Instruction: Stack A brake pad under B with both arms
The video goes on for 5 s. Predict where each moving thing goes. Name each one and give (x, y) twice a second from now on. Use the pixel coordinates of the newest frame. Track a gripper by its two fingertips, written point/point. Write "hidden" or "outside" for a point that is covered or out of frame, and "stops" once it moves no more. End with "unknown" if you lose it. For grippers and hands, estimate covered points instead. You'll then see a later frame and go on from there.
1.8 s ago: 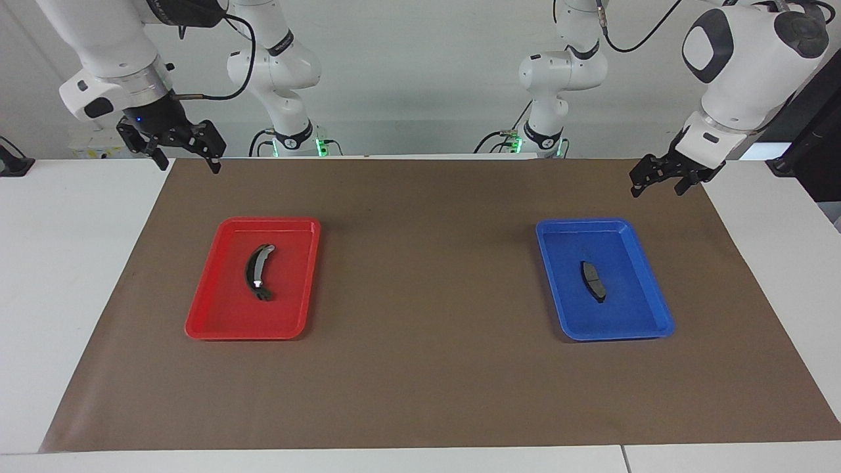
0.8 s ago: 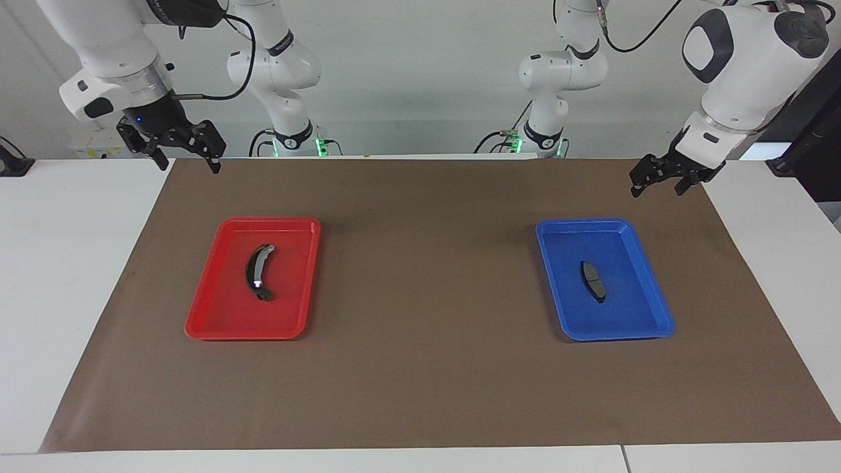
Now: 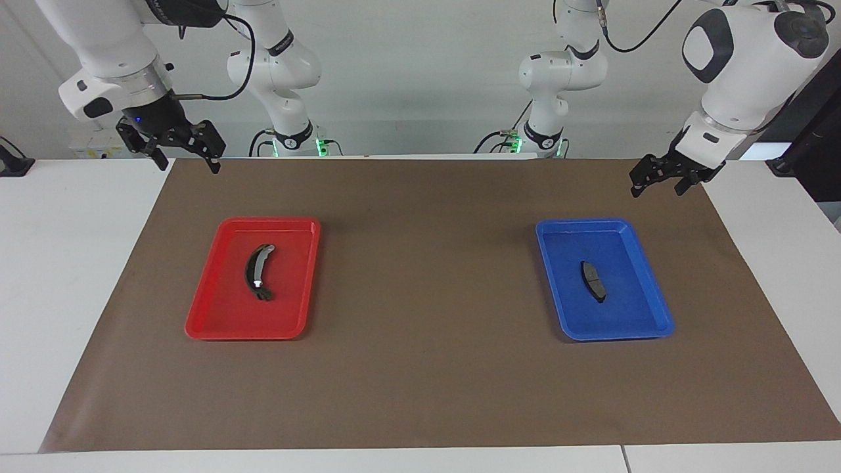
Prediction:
small dark brake pad: (594, 280) (594, 280) (594, 280) (594, 280) (594, 280) (594, 280) (594, 280) (574, 277) (509, 265) (457, 262) (443, 268)
robot's left gripper: (640, 192)/(681, 189) (640, 192)/(681, 189) (640, 183)/(682, 180) (624, 209)/(664, 207) (591, 265)/(626, 262) (578, 282)/(610, 278) (587, 280)/(601, 278) (575, 272)/(591, 271) (492, 258)/(508, 259) (442, 256)/(457, 256) (434, 265)/(448, 264)
robot's right gripper: (162, 165)/(211, 168) (162, 165)/(210, 168) (162, 165)/(210, 168) (161, 165)/(210, 168) (161, 165)/(210, 168) (161, 165)/(210, 168) (161, 165)/(210, 168) (159, 175)/(208, 178) (187, 225)/(228, 228) (218, 258)/(255, 259) (226, 265)/(262, 264)

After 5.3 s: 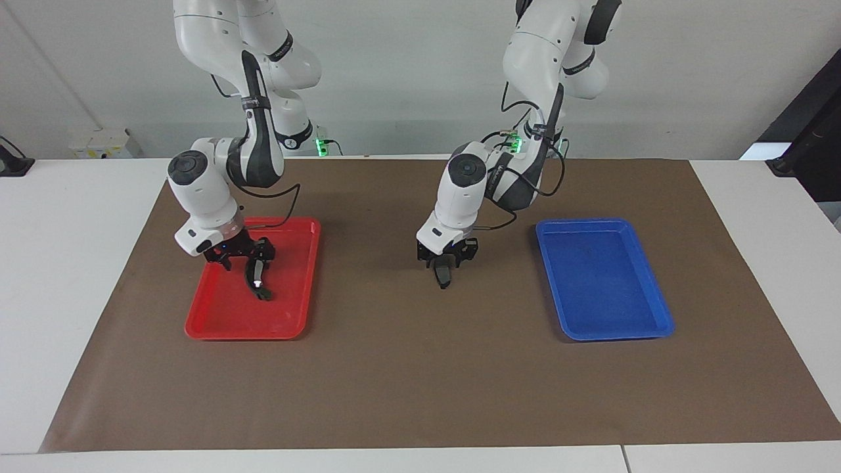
curved black and silver brake shoe: (260, 271) (260, 271) (260, 270) (260, 267) (306, 261) (383, 262) (425, 266) (435, 267) stops
robot's left gripper: (429, 265)/(455, 264) (462, 253)/(498, 248) (544, 246)/(581, 244) (621, 218)/(665, 223) (641, 181)/(687, 186) (633, 177)/(677, 181) (641, 184)/(686, 188) (644, 190)/(691, 193) (645, 190)/(692, 193) (643, 191)/(689, 192) (641, 191)/(686, 189)
robot's right gripper: (228, 268)/(264, 266) (232, 269)/(267, 266) (241, 270)/(264, 268) (247, 268)/(264, 266) (283, 257)/(301, 256) (379, 251)/(396, 253) (414, 262)/(430, 262) (419, 263)/(434, 264) stops

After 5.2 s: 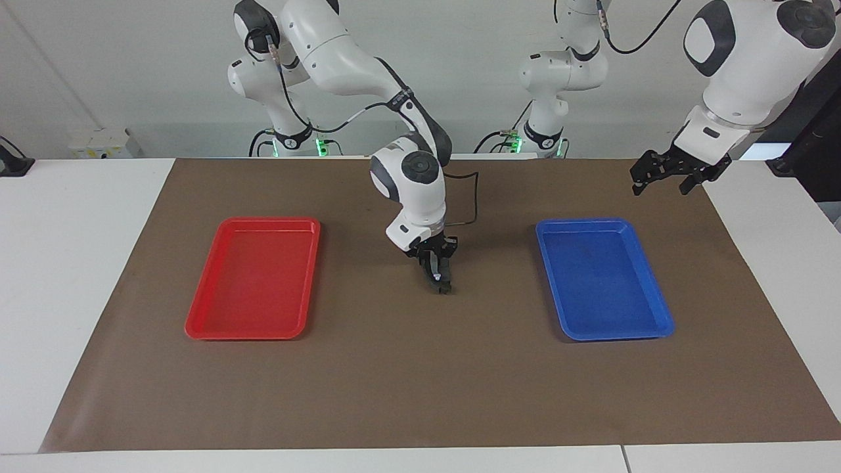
robot's right gripper: (422, 263)/(438, 264) (421, 259)/(448, 260) (396, 255)/(433, 258) (270, 247)/(314, 254) (200, 187)/(245, 196) (174, 159)/(220, 168) (173, 161)/(219, 170) (177, 157)/(223, 164) (150, 153)/(199, 158) stops

